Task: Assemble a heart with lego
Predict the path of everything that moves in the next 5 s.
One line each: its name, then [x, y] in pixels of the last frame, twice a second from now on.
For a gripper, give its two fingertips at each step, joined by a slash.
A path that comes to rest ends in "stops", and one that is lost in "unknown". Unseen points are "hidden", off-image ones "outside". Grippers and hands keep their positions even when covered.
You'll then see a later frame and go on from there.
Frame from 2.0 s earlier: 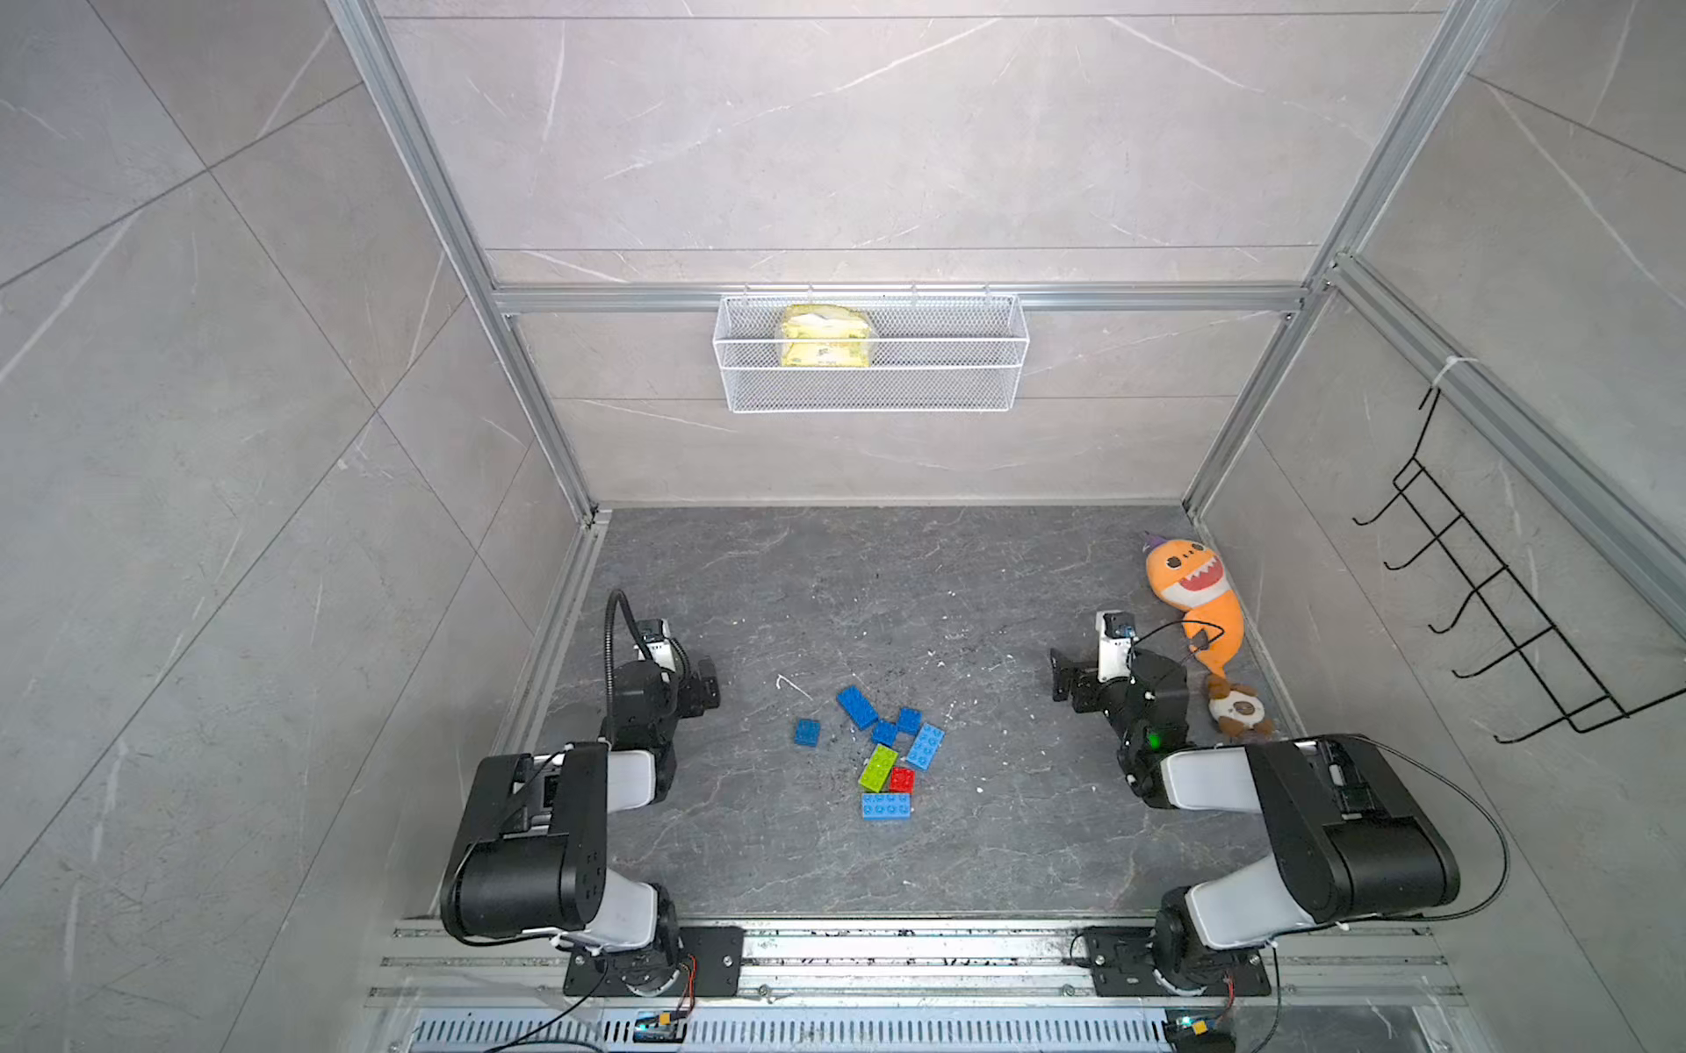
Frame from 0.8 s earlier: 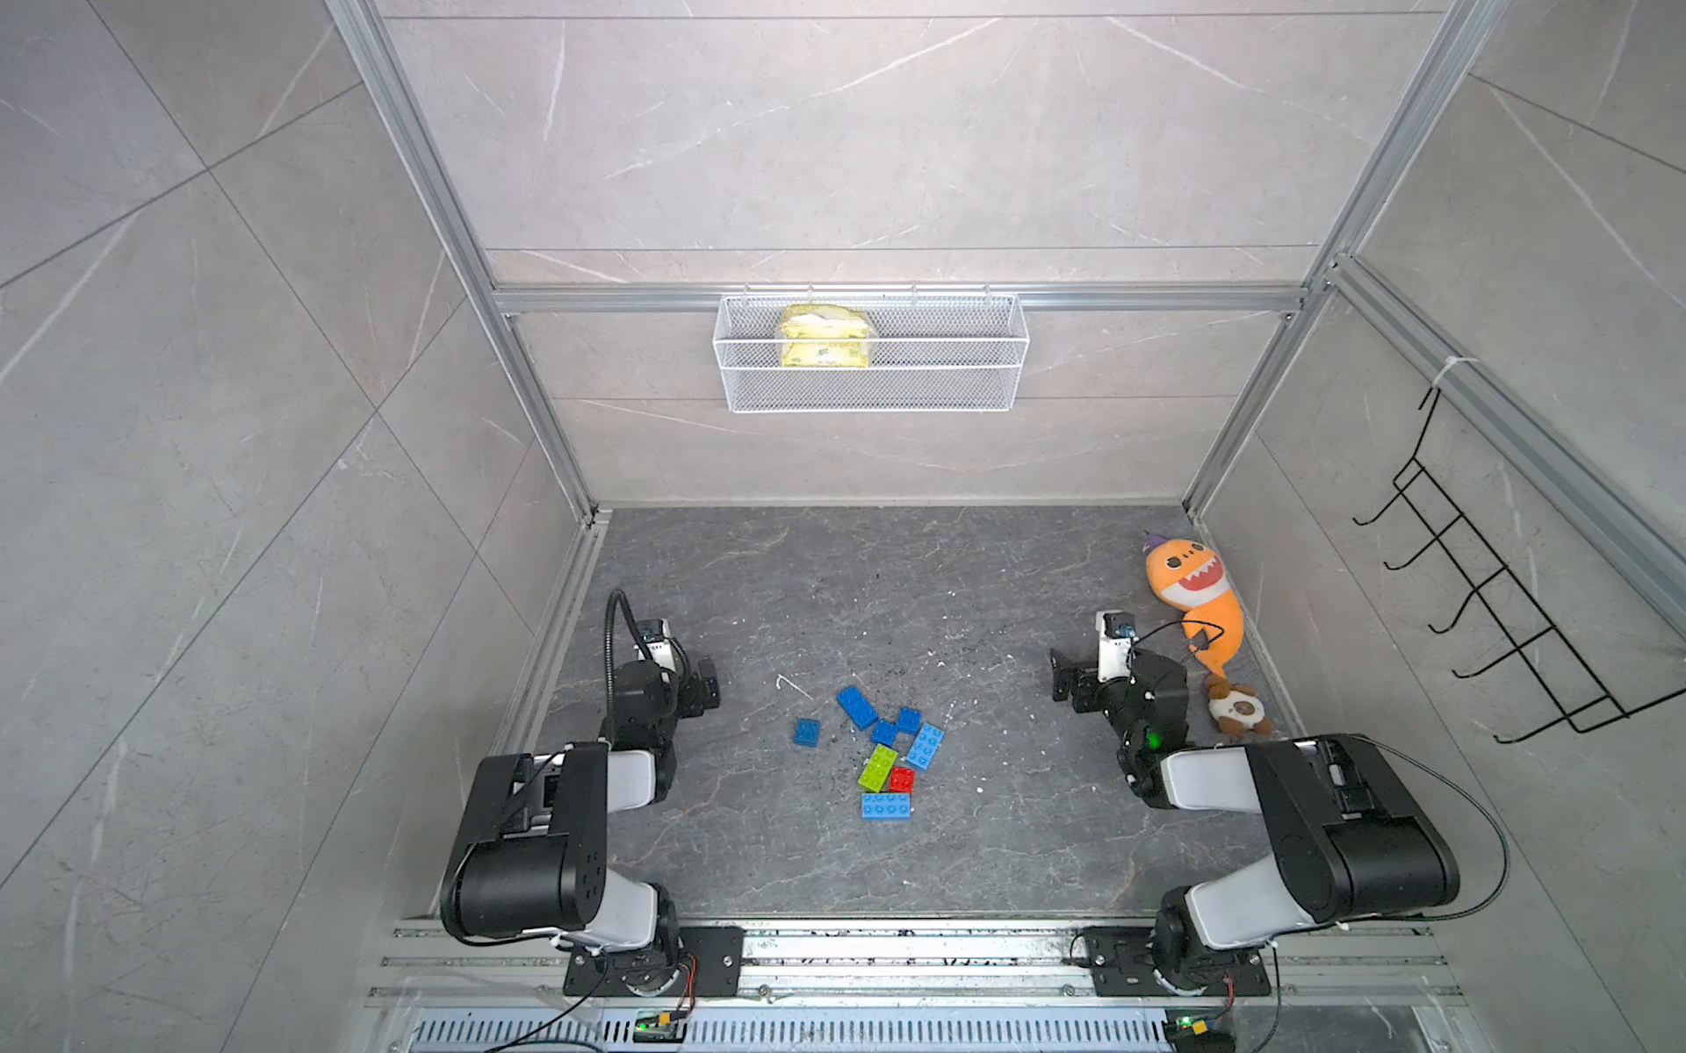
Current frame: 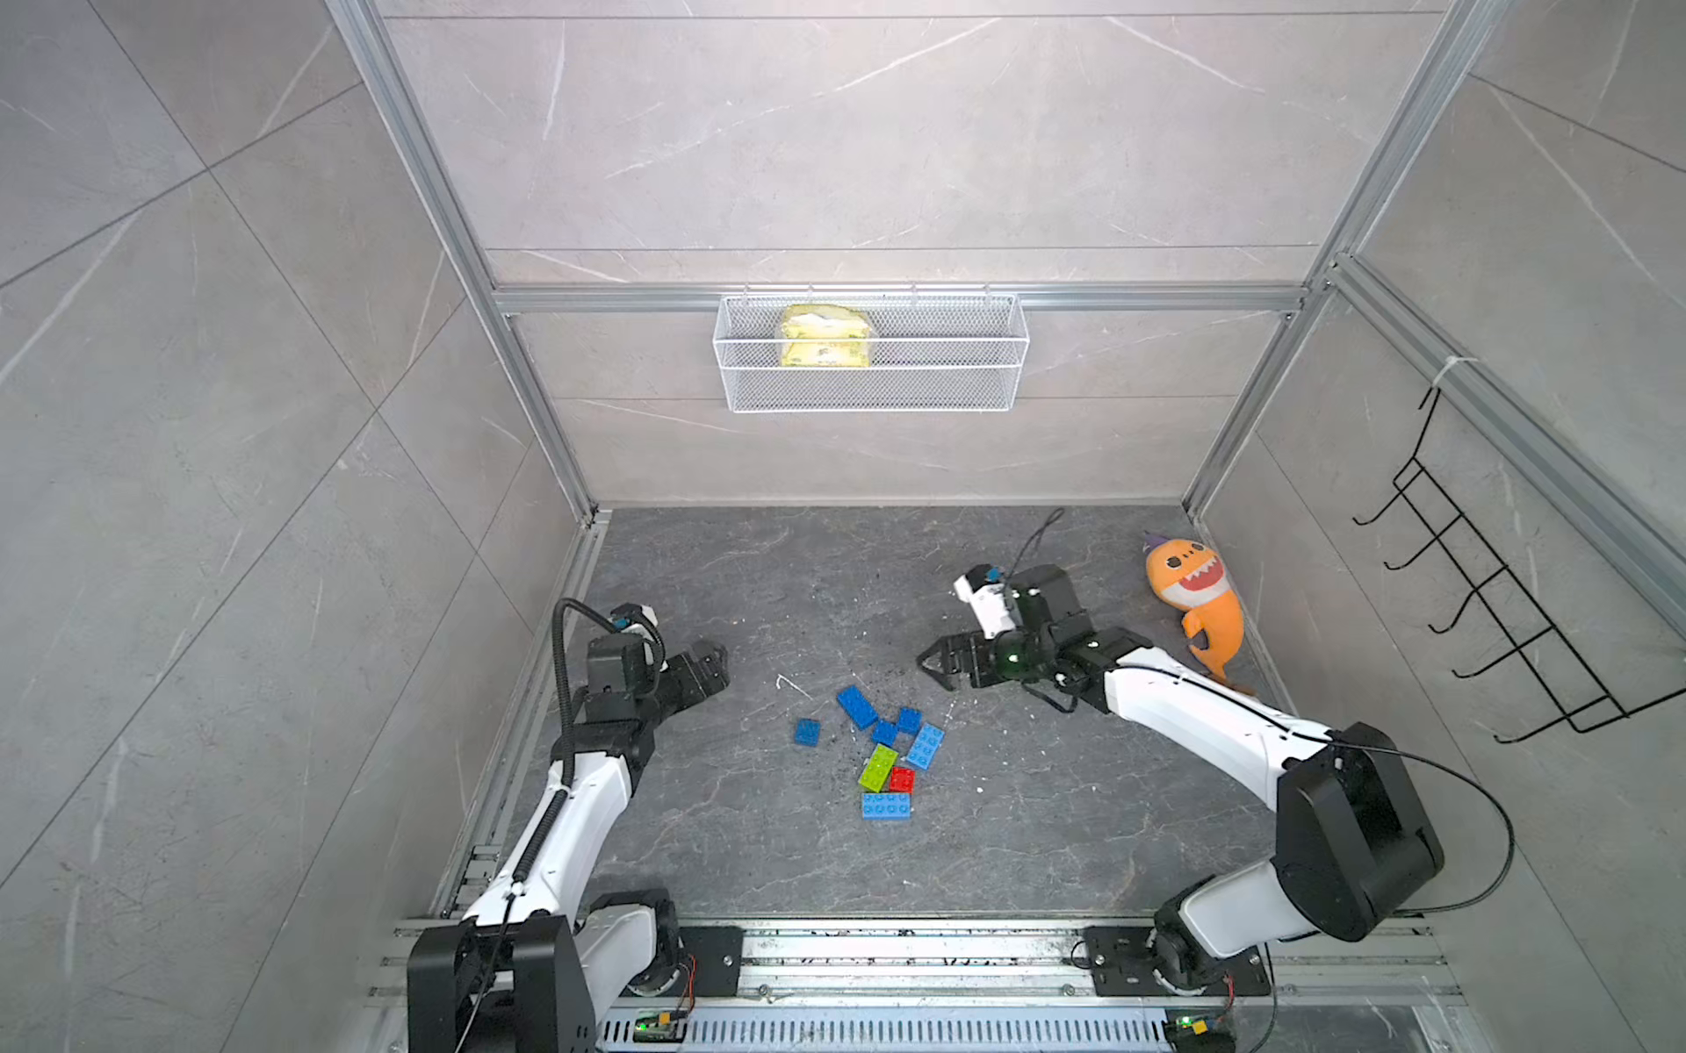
long dark blue brick: [856, 706] [856, 706] [856, 706] [856, 706] [850, 712] [832, 722] [807, 717] [801, 720] [801, 725] stops
robot's left gripper: [668, 677]/[723, 650] [706, 719]/[759, 690] [706, 732]/[759, 702] [706, 736]/[759, 706] [704, 737]/[757, 707] [692, 748]/[748, 716] [676, 750]/[731, 713] stops
robot's right gripper: [921, 661]/[968, 652] [837, 731]/[878, 700] [833, 717]/[864, 692] [839, 716]/[864, 695] [847, 711]/[862, 698] [822, 722]/[836, 706] [791, 717]/[801, 698] [800, 729]/[807, 710] stops

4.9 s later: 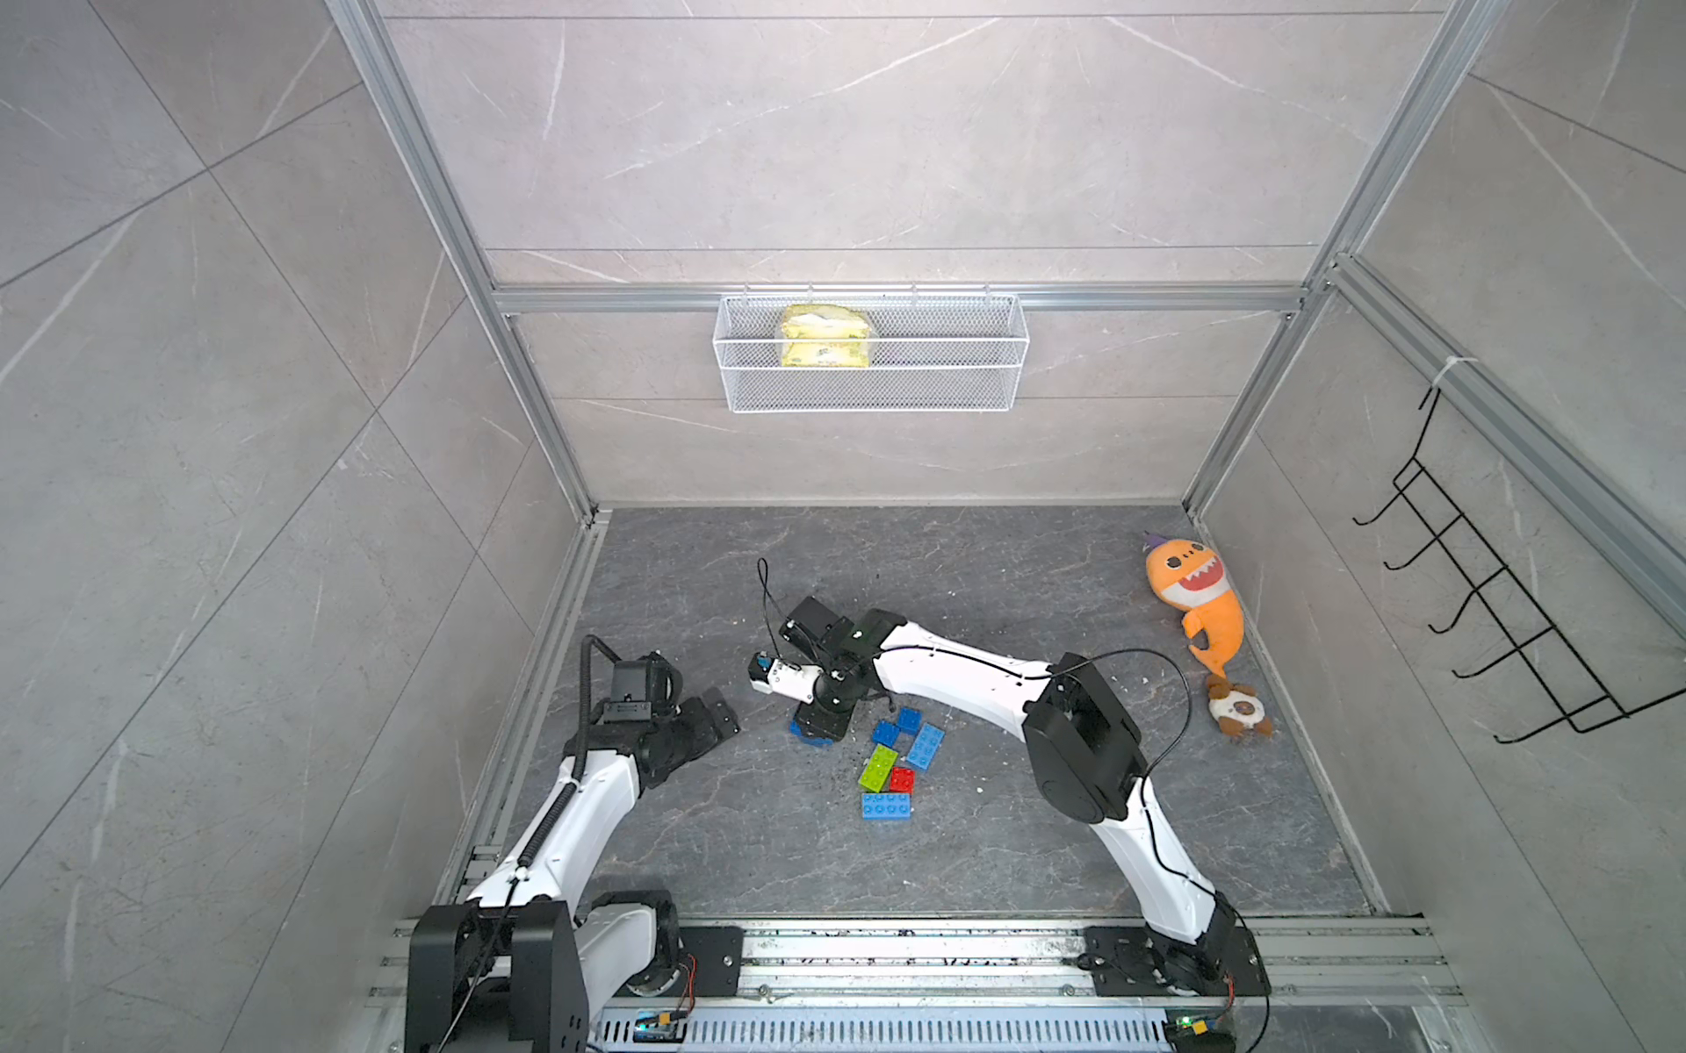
long light blue brick: [925, 748] [925, 748] [925, 748] [925, 748] [925, 748] [925, 748] [925, 750] [922, 748] [881, 734] [841, 721] [834, 723]
robot's left gripper: [678, 753]/[733, 716] [704, 754]/[752, 716] [711, 745]/[758, 708] [736, 734]/[780, 703] [740, 734]/[784, 704] [740, 734]/[784, 704] [740, 734]/[784, 704] [740, 737]/[784, 707] [748, 737]/[789, 709] [772, 730]/[803, 711] [780, 726]/[808, 709]
robot's right gripper: [809, 735]/[816, 716] [818, 758]/[846, 727] [813, 718]/[850, 687] [912, 733]/[948, 723] [907, 746]/[942, 740] [905, 740]/[935, 735] [912, 749]/[937, 742] [913, 746]/[932, 738] [873, 728]/[887, 714] [823, 726]/[835, 711] [828, 729]/[840, 714]

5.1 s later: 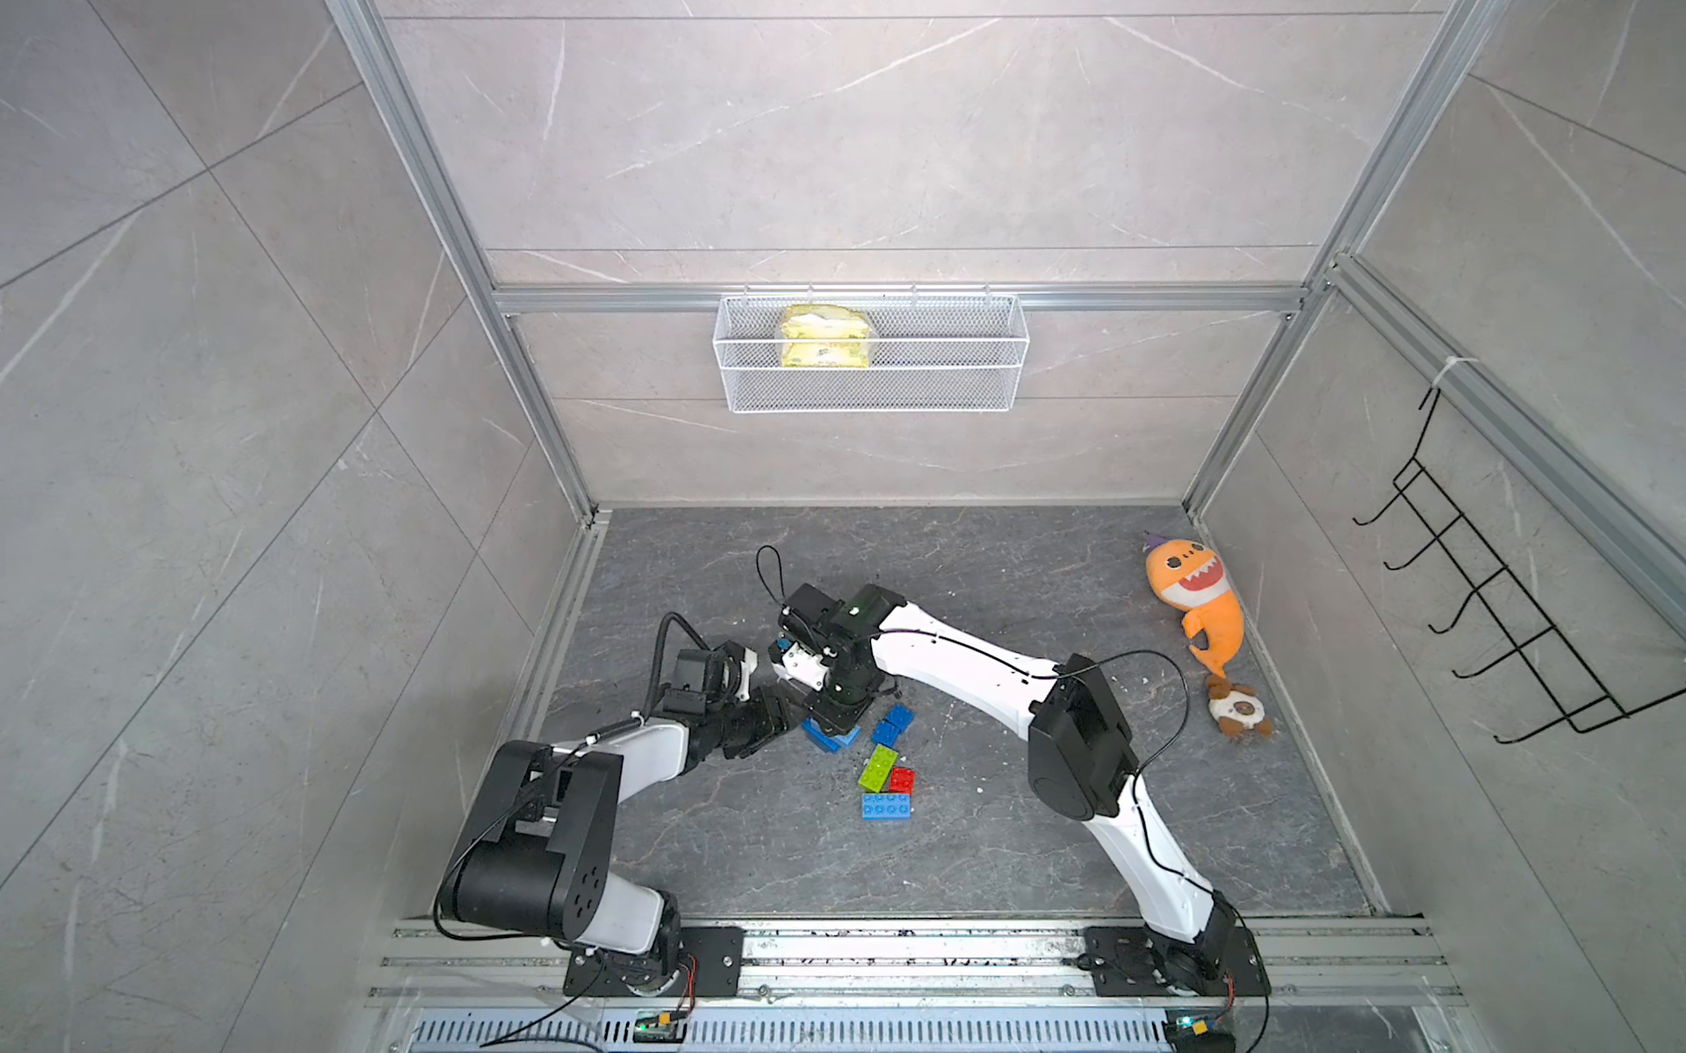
robot's left gripper: [781, 727]/[809, 710] [784, 729]/[810, 713] [783, 731]/[809, 716] [783, 732]/[809, 717] [783, 732]/[809, 717] [783, 732]/[809, 717] [783, 734]/[808, 719] [782, 738]/[807, 723] [776, 731]/[802, 717] [774, 740]/[795, 728] [796, 767]/[808, 759]

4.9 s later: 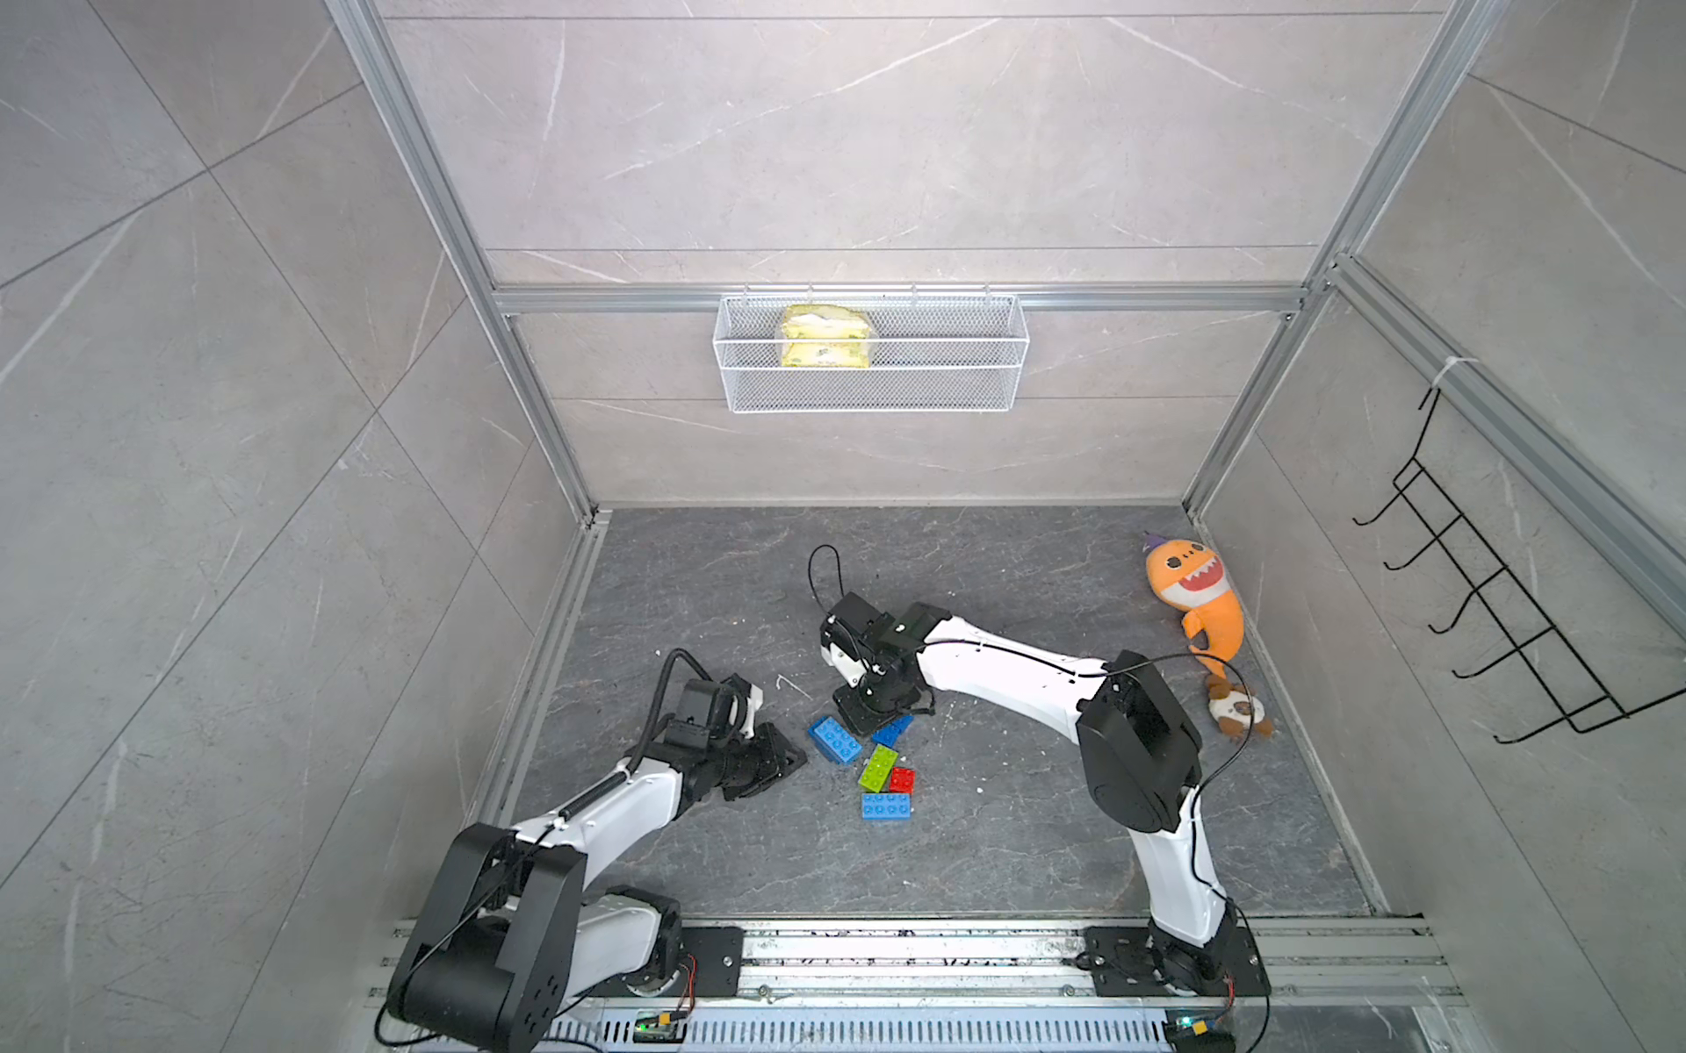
robot's left gripper: [793, 765]/[804, 757] [806, 729]/[819, 721] [790, 705]/[803, 699] [854, 786]/[866, 784] [839, 799]/[852, 797] [831, 793]/[844, 791] [822, 777]/[835, 774] [813, 766]/[828, 762] [781, 765]/[800, 756] [786, 756]/[804, 746] [789, 755]/[808, 745]
robot's right gripper: [851, 728]/[869, 717] [842, 762]/[861, 751] [847, 710]/[866, 700] [819, 702]/[836, 695] [819, 713]/[835, 706] [833, 741]/[849, 734] [838, 743]/[854, 736] [861, 716]/[883, 705] [914, 767]/[937, 741] [898, 787]/[915, 755] [894, 793]/[909, 763]

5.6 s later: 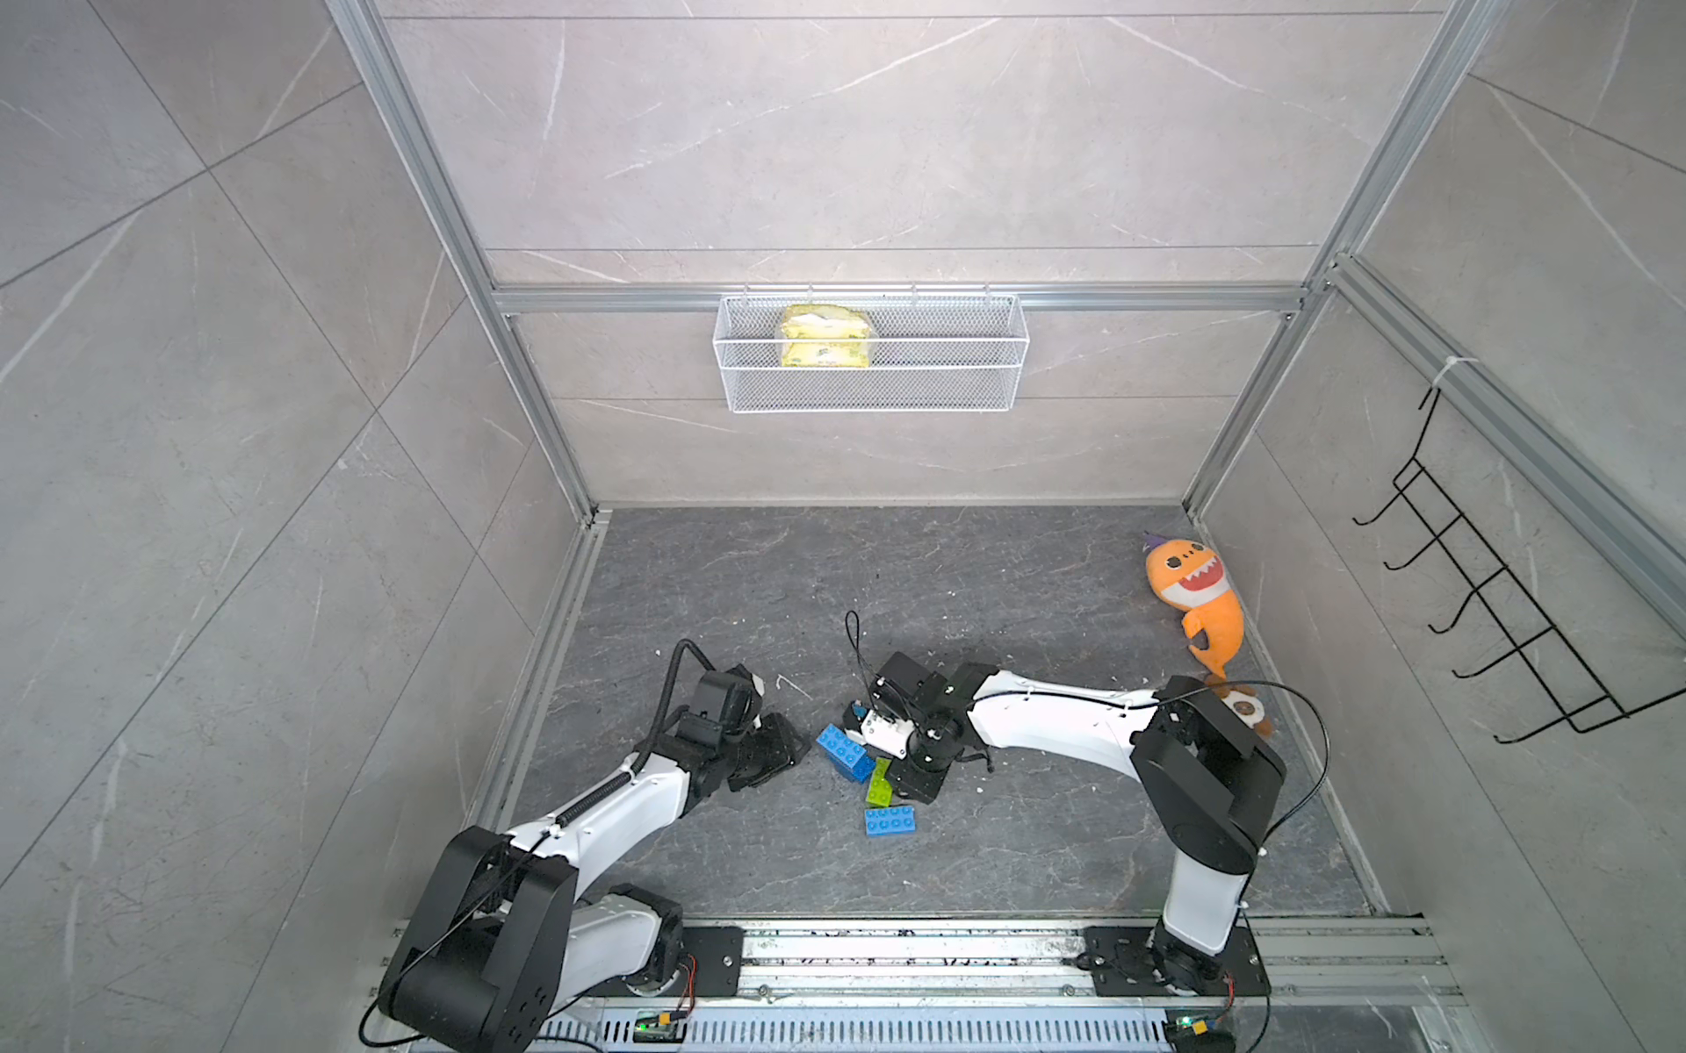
robot's left gripper: [790, 755]/[809, 744] [789, 755]/[808, 744] [793, 742]/[811, 730] [808, 731]/[825, 719] [820, 730]/[836, 718] [821, 736]/[835, 726] [820, 736]/[835, 726] [820, 734]/[834, 724] [819, 733]/[833, 724] [811, 744]/[825, 735] [807, 729]/[823, 720]
robot's right gripper: [900, 794]/[912, 769] [912, 775]/[923, 758] [928, 727]/[941, 713] [878, 774]/[890, 757] [868, 773]/[881, 757] [866, 769]/[880, 754] [862, 772]/[875, 756] [859, 776]/[871, 759] [859, 777]/[872, 759] [866, 784]/[890, 750] [885, 822]/[905, 788]

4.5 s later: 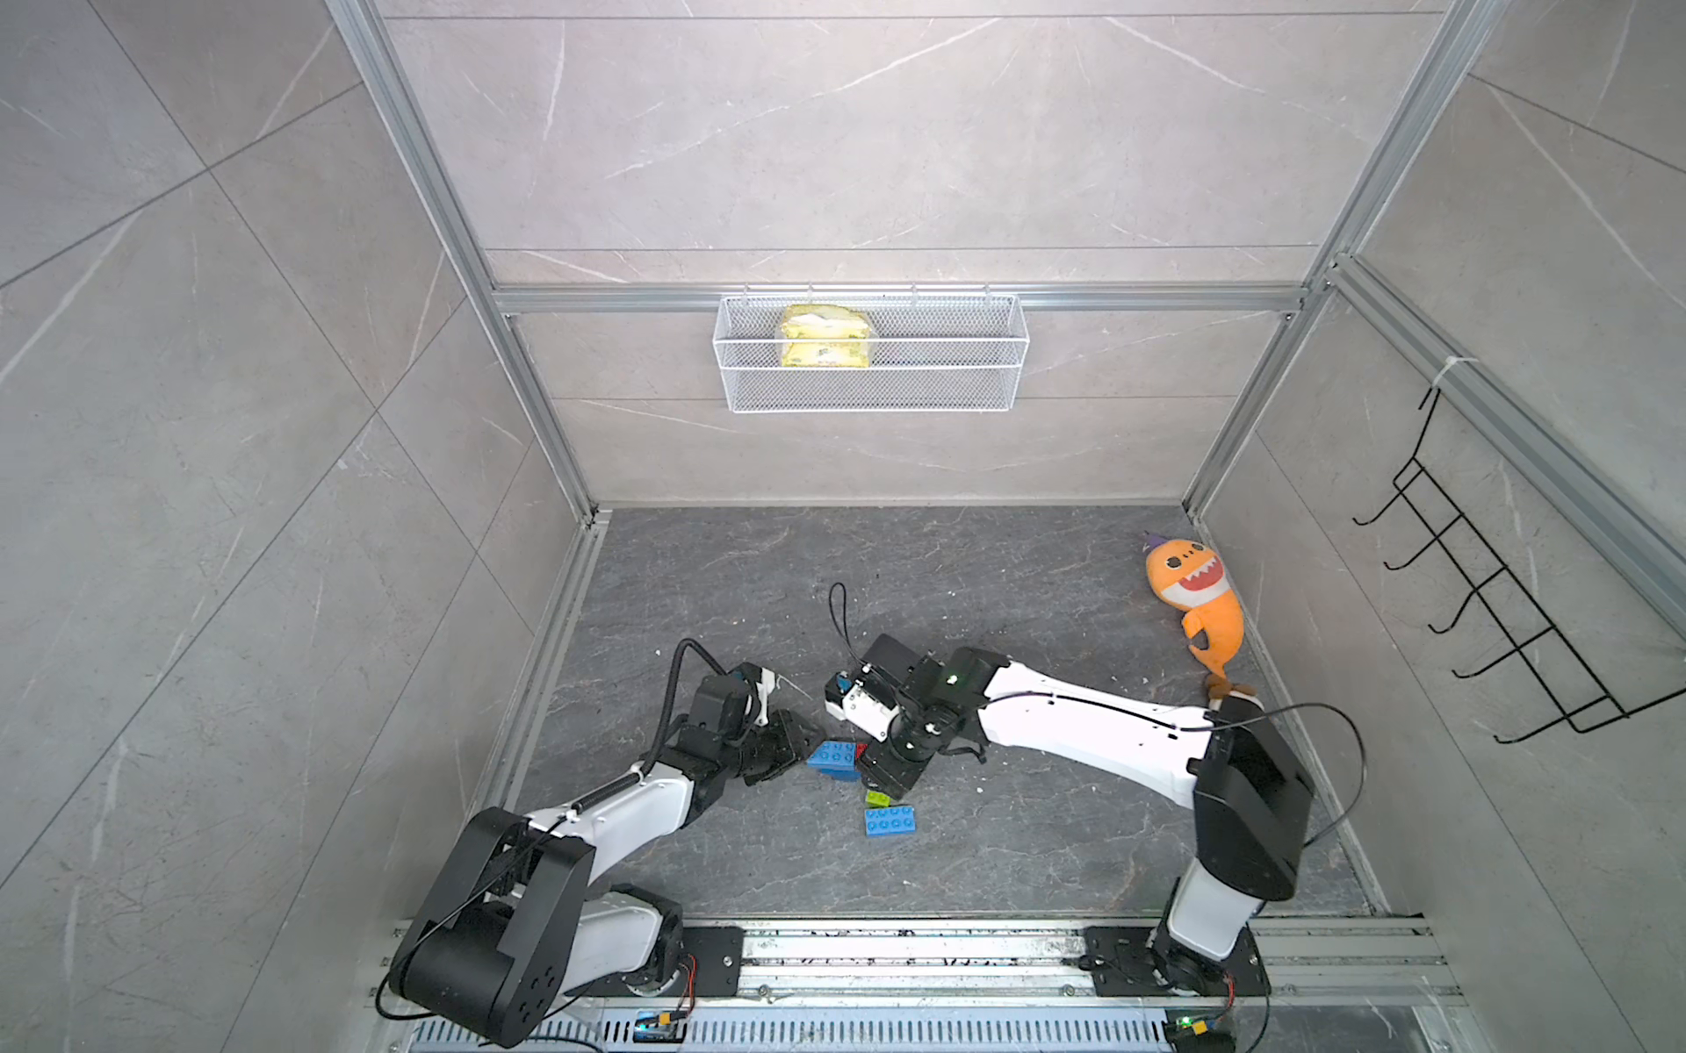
long light blue brick: [890, 821] [890, 821] [888, 822] [885, 824] [885, 822] [865, 755] [867, 737] [874, 728] [879, 736] [880, 726] [873, 740]
robot's left gripper: [810, 744]/[825, 734] [806, 730]/[823, 721] [801, 731]/[819, 721] [800, 737]/[818, 727] [797, 738]/[815, 728] [793, 748]/[811, 738] [788, 756]/[807, 745] [790, 777]/[808, 765] [800, 762]/[817, 750] [808, 744]/[826, 731] [815, 739]/[831, 727]
robot's right gripper: [868, 785]/[893, 751] [882, 822]/[903, 788] [884, 845]/[902, 811] [882, 847]/[897, 820] [885, 838]/[896, 819] [861, 770]/[868, 748] [867, 698]/[877, 681] [875, 732]/[885, 716] [879, 751]/[889, 735] [882, 732]/[893, 716] [873, 768]/[885, 751]

